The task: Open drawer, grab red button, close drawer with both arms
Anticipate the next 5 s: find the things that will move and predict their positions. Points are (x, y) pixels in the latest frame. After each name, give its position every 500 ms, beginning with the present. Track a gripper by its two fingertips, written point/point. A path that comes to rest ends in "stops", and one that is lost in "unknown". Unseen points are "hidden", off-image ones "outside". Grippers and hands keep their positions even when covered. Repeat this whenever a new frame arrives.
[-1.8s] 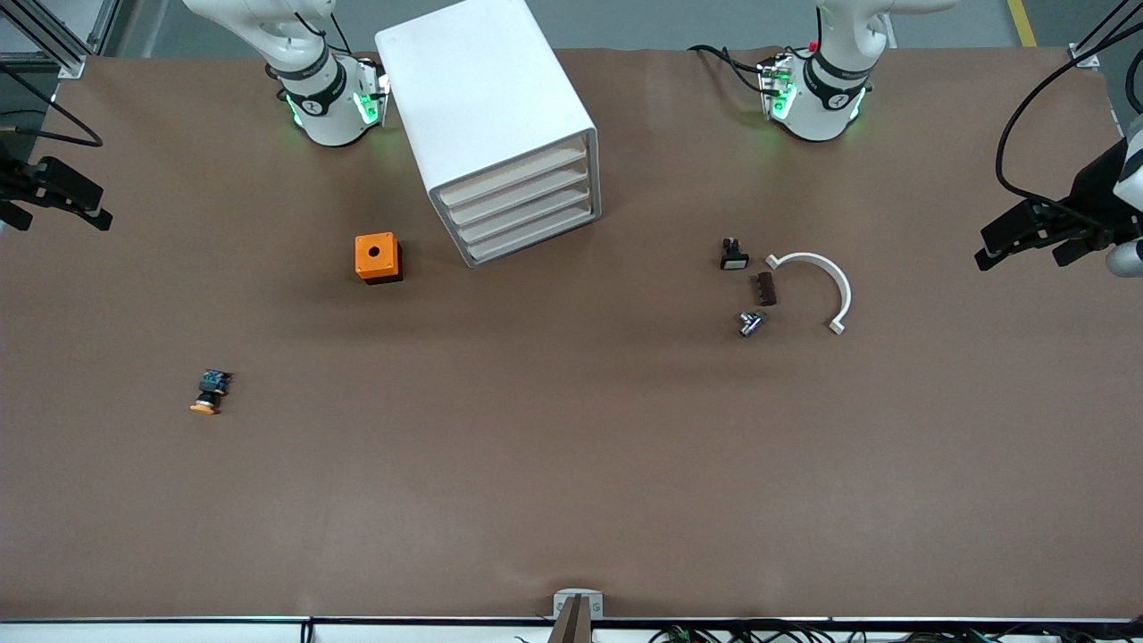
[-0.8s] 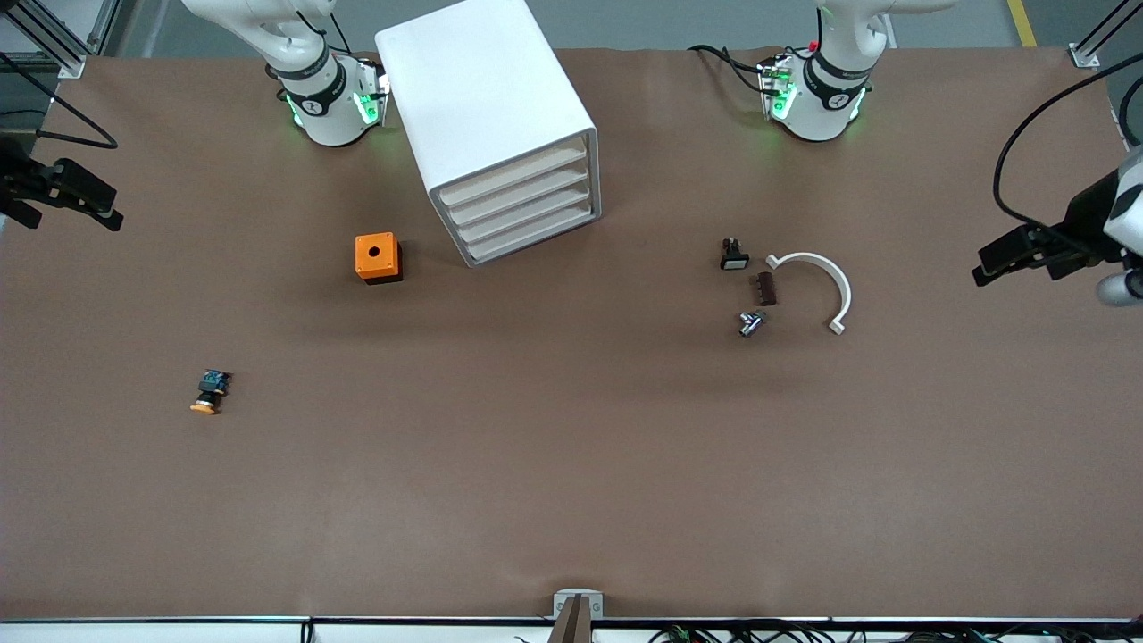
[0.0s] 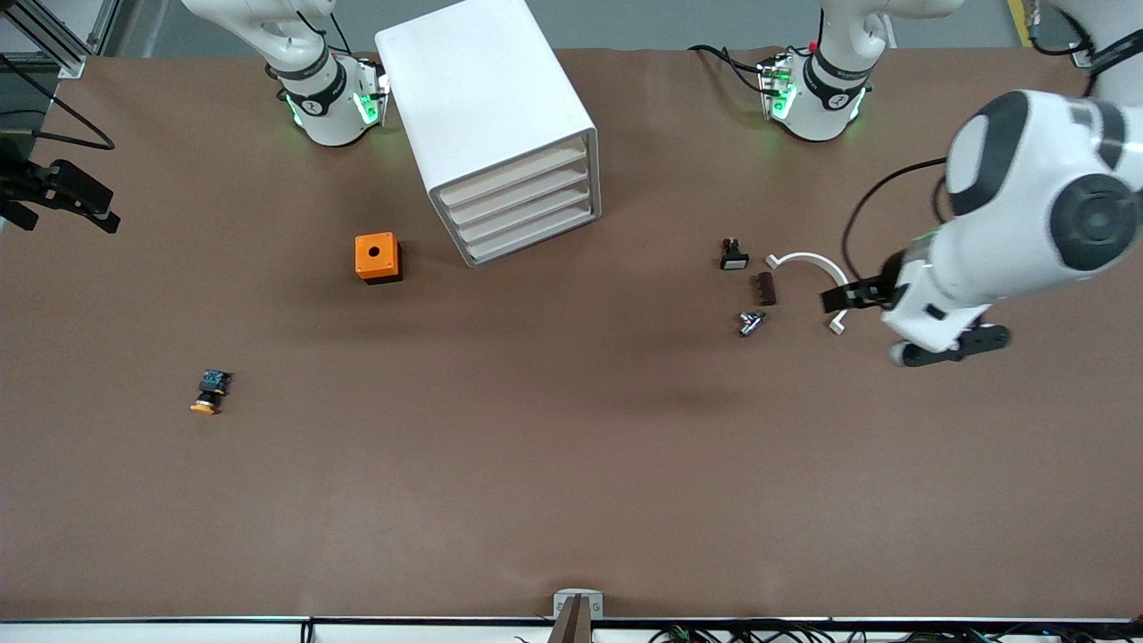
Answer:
white drawer: (500, 136) (500, 136) (500, 136) (500, 136) (500, 136) (500, 136) (500, 136) (500, 136) (503, 144) (509, 164) (515, 183)
robot's left gripper: (830, 305)/(889, 292) (706, 308)/(748, 271) (623, 308)/(645, 259) (591, 278)/(601, 231) (583, 250)/(583, 214) (569, 202)/(569, 184) (570, 180)/(569, 164) (568, 172)/(567, 163) (565, 169)/(565, 165) (566, 172)/(565, 168) (576, 208)/(575, 204)
robot's right gripper: (38, 224)/(114, 227) (40, 226)/(115, 228) (45, 227)/(119, 228) (52, 225)/(124, 226) (53, 225)/(125, 225) (49, 222)/(121, 222) (43, 220)/(117, 220) (62, 237)/(132, 238) (88, 268)/(153, 270) (97, 276)/(159, 281) (172, 254)/(224, 277)

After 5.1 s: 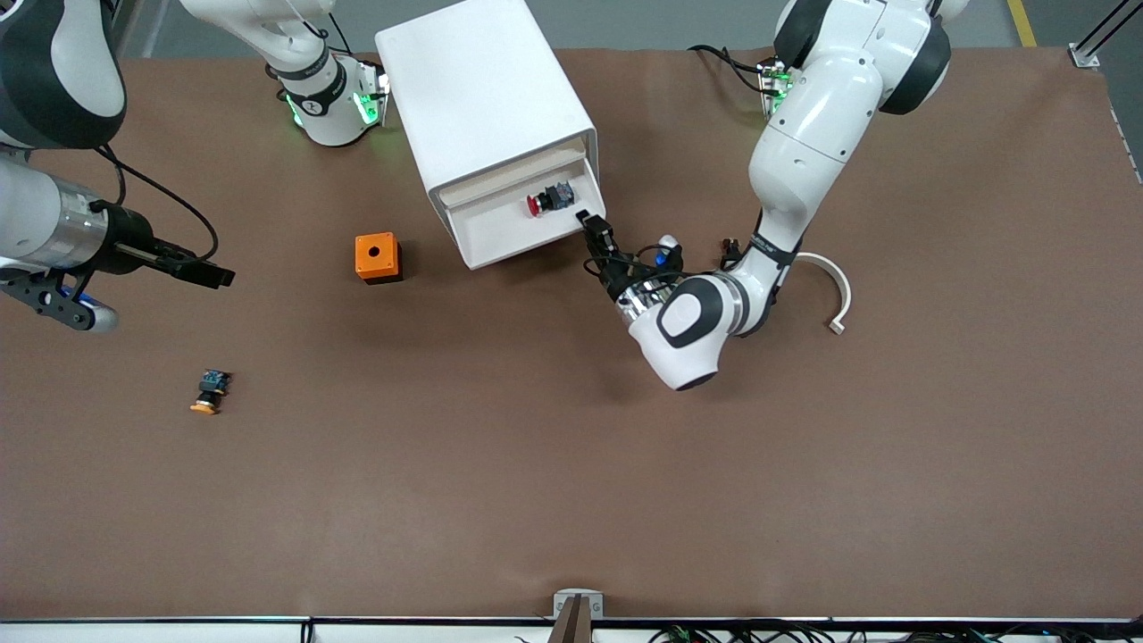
white drawer: (516, 186) (524, 204) (529, 214) stops
red push button: (550, 198) (558, 216) (563, 227) (563, 227) (563, 227) (563, 227) (563, 227) (563, 232) (539, 247) (516, 263) (407, 321)
robot's left gripper: (579, 214)/(578, 210) (590, 242)/(589, 237) (595, 252)/(594, 246) (594, 277)/(596, 249) (597, 304)/(616, 261) (616, 317)/(650, 274) (644, 353)/(683, 317) (643, 376)/(689, 346) (637, 384)/(684, 357) (622, 372)/(671, 348) (594, 351)/(643, 330)
robot's right gripper: (178, 253)/(230, 277) (258, 239)/(308, 269) (379, 217)/(424, 253) (480, 208)/(516, 247) (529, 212)/(558, 252) (542, 216)/(567, 257) (556, 210)/(579, 250) (561, 218)/(576, 244) (565, 221)/(575, 239) (512, 246)/(528, 262) (402, 306)/(423, 317)

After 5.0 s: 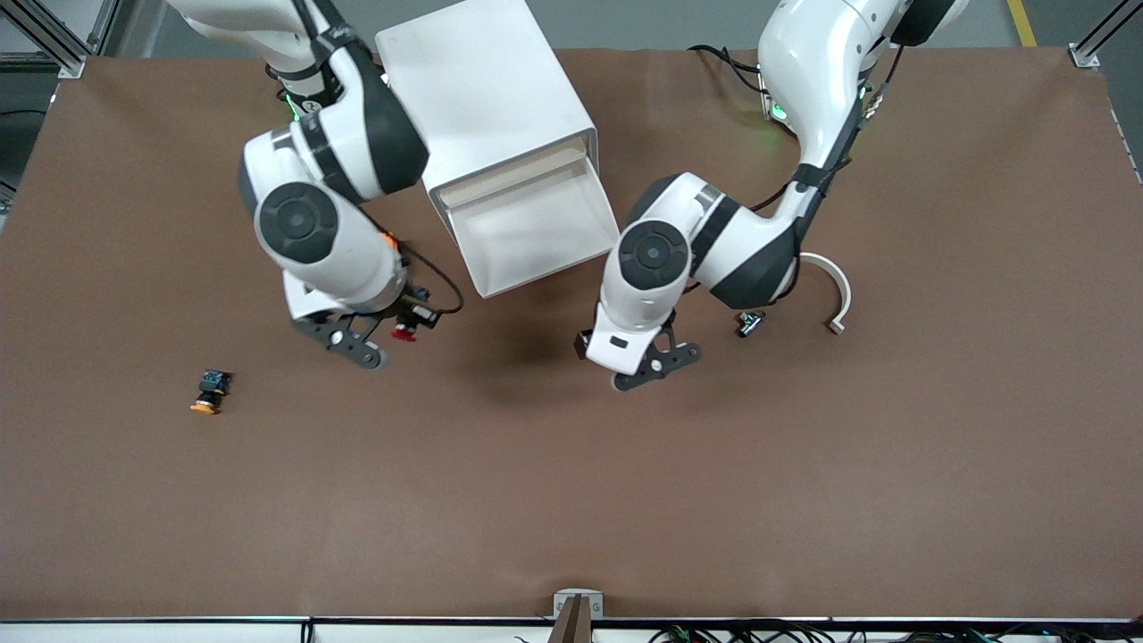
white drawer: (529, 214) (529, 214) (524, 204) (520, 193) (503, 146) (500, 136) stops
red push button: (407, 321) (332, 379) (298, 384) (264, 389) (263, 388) (267, 391) stops
robot's left gripper: (594, 351)/(643, 330) (560, 319)/(609, 303) (540, 295)/(588, 280) (522, 265)/(568, 250) (502, 227)/(546, 208) (499, 215)/(543, 196) (504, 224)/(548, 204) (533, 271)/(578, 245) (636, 295)/(689, 269) (774, 301)/(832, 281) (887, 297)/(948, 285)
robot's right gripper: (402, 306)/(423, 317) (325, 367)/(347, 374) (275, 386)/(296, 392) (256, 382)/(276, 389) (256, 384)/(275, 390) (258, 387)/(277, 392) (254, 386)/(278, 392) (239, 384)/(284, 394) (218, 378)/(267, 387) (148, 358)/(207, 362) (82, 315)/(148, 319)

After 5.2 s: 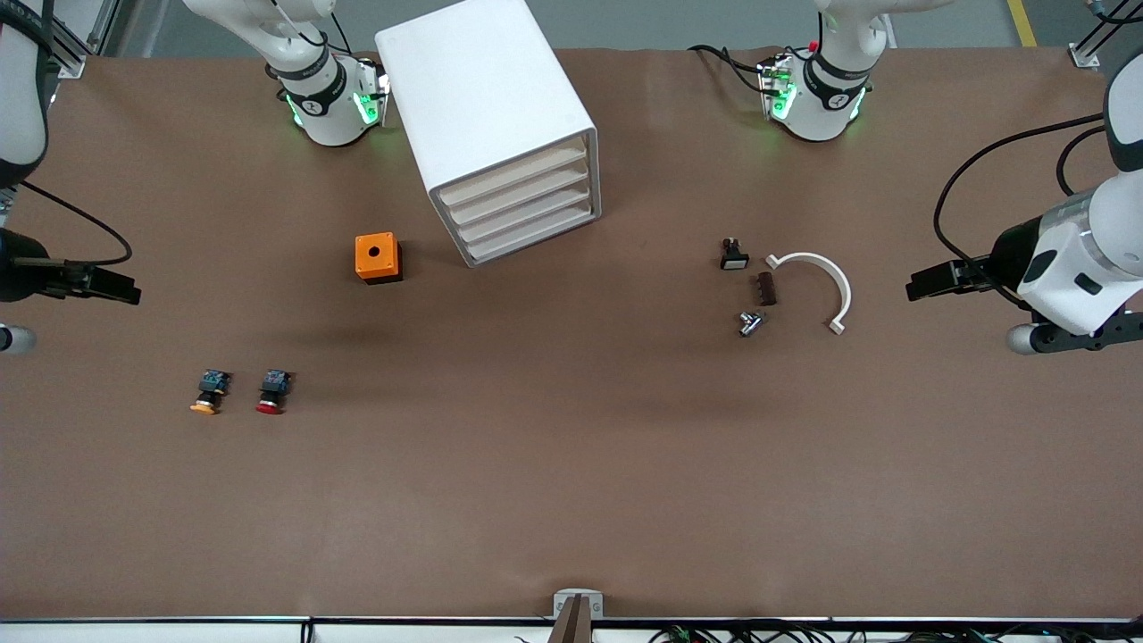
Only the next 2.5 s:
robot's left gripper: (911, 293)/(975, 284) (945, 261)/(1011, 254) (953, 236)/(1018, 230) (974, 248)/(1043, 242) (978, 270)/(1048, 265) (974, 271)/(1044, 266)
robot's right gripper: (68, 292)/(136, 297) (77, 284)/(147, 286) (78, 287)/(149, 289) (69, 289)/(141, 290) (60, 285)/(133, 286) (41, 251)/(117, 252)

